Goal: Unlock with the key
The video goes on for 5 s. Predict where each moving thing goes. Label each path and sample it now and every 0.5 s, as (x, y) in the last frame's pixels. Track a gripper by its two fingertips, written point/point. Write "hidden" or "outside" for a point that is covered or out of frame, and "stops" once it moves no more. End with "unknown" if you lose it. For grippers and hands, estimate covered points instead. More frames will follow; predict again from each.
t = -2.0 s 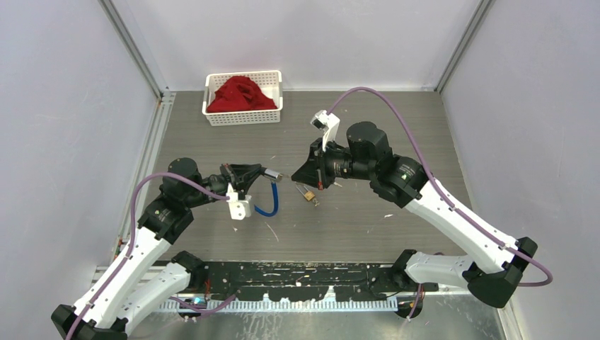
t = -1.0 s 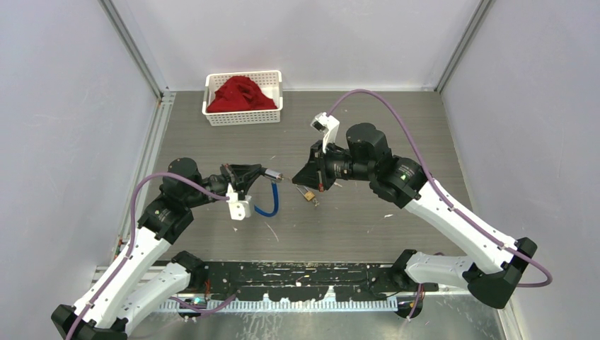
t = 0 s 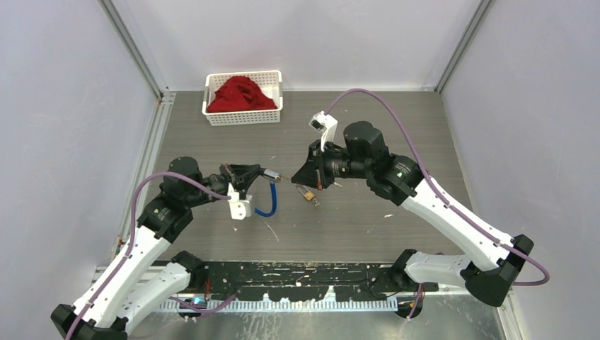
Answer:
small silver key: (289, 179) (286, 177) (284, 177) (286, 186) (286, 189) (287, 190) (286, 192) (284, 194) (290, 191) stops
robot's right gripper: (293, 179)/(293, 179) (289, 177)/(290, 176) (287, 176)/(287, 176) (287, 186)/(287, 186) (288, 188)/(289, 188) (290, 192)/(290, 191) (288, 183)/(288, 183) (287, 192)/(288, 192) (297, 189)/(297, 188) stops

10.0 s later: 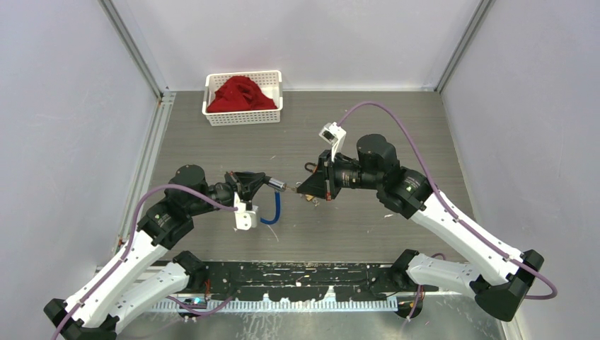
blue cable lock: (261, 198) (261, 198) (261, 198) (261, 198) (261, 198) (260, 198) (258, 199) (255, 198) (251, 193) (253, 184) (258, 181)
small silver key: (294, 190) (294, 188) (294, 191) (294, 191) (293, 190) (292, 188) (289, 188) (284, 186) (286, 180) (289, 176) (293, 175)
robot's left gripper: (265, 176)/(265, 178) (266, 177)/(266, 178) (266, 177)/(266, 179) (266, 177)/(266, 179) (265, 176)/(265, 178) (264, 176)/(264, 178) (264, 177)/(264, 179) (261, 177)/(261, 178) (259, 172)/(260, 173) (263, 165)/(263, 166) (266, 162)/(266, 164)
robot's right gripper: (299, 188)/(299, 188) (299, 186)/(299, 186) (300, 189)/(300, 189) (299, 189)/(299, 188) (298, 188)/(298, 188) (296, 185)/(297, 184) (293, 185)/(294, 185) (285, 185)/(285, 185) (288, 179)/(288, 179) (291, 175)/(291, 175) (292, 174)/(292, 174)

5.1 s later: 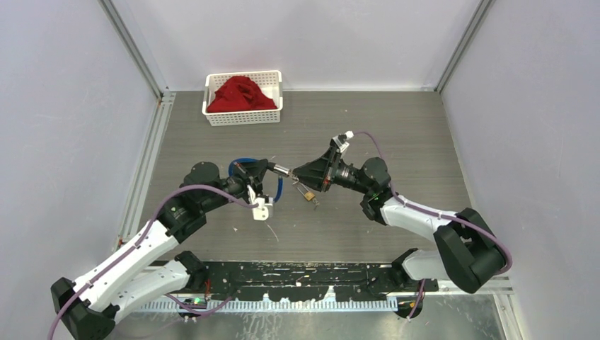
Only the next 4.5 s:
blue cable lock: (259, 181) (264, 184) (268, 182) (263, 189) (261, 193) (283, 190) (294, 193) stops
small silver key: (293, 175) (296, 165) (299, 153) (292, 158) hidden (247, 155) stops
robot's left gripper: (267, 162)/(268, 163) (268, 157)/(269, 158) (271, 151)/(272, 153) (269, 153)/(277, 179) (243, 149)/(252, 166) (224, 147)/(240, 165) (199, 152)/(223, 161) (201, 185)/(224, 187) (202, 168)/(225, 170) (211, 166)/(234, 171)
robot's right gripper: (293, 171)/(292, 175) (311, 171)/(314, 161) (286, 191)/(293, 178) (288, 189)/(290, 186) (292, 185)/(294, 182) (321, 173)/(328, 174) (344, 166)/(370, 171) (395, 166)/(420, 178) (387, 167)/(413, 174) (382, 163)/(409, 167)

